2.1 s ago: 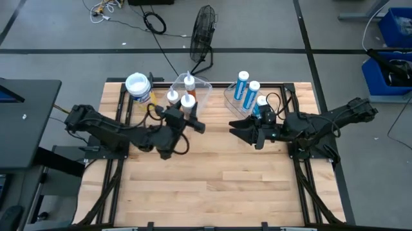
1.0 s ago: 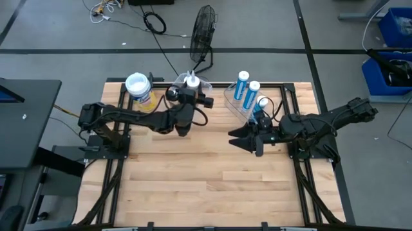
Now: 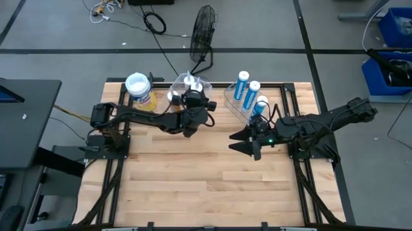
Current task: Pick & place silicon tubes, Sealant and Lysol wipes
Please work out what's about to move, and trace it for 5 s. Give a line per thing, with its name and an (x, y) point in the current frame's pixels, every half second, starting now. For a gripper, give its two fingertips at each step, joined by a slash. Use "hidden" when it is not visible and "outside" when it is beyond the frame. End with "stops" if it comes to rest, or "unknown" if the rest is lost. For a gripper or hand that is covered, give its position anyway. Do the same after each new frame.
orange sealant tube with white nozzle: (196, 98) (196, 101) (196, 101) (194, 102) (194, 103) (193, 103) (193, 104) (193, 104) (193, 105) (191, 105) (188, 105)
robot's left gripper: (192, 86)/(202, 88) (193, 90)/(203, 91) (192, 89)/(202, 90) (189, 91)/(199, 92) (189, 91)/(199, 92) (188, 92)/(197, 93) (188, 93)/(198, 94) (188, 93)/(199, 94) (188, 94)/(200, 96) (186, 94)/(200, 95) (183, 90)/(198, 92)

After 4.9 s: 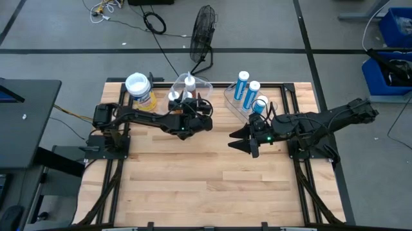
robot's left gripper: (184, 91)/(199, 93) (182, 88)/(197, 90) (181, 85)/(196, 88) (200, 101)/(207, 108) (214, 137)/(214, 137) (217, 140)/(217, 140) (207, 136)/(207, 136) (181, 135)/(181, 135) (163, 135)/(163, 135) (158, 137)/(158, 137) (157, 137)/(157, 137)
robot's right gripper: (228, 144)/(229, 136) (228, 144)/(229, 136) (228, 144)/(229, 136) (230, 146)/(230, 136) (238, 156)/(237, 153) (241, 157)/(241, 157) (240, 152)/(240, 152) (237, 140)/(237, 139) (235, 143)/(235, 143) (232, 143)/(232, 143) (231, 144)/(231, 144)

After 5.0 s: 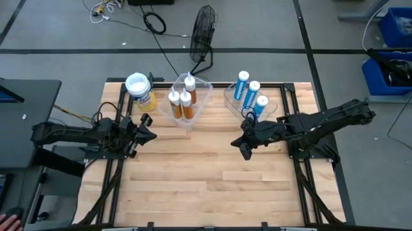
robot's right gripper: (231, 144)/(231, 144) (231, 144)/(231, 144) (231, 144)/(231, 144) (231, 144)/(231, 144) (232, 145)/(232, 144) (226, 135)/(226, 135) (229, 133)/(229, 132) (244, 126)/(244, 125) (261, 122)/(261, 121) (275, 121)/(275, 120) (265, 131)/(265, 130)

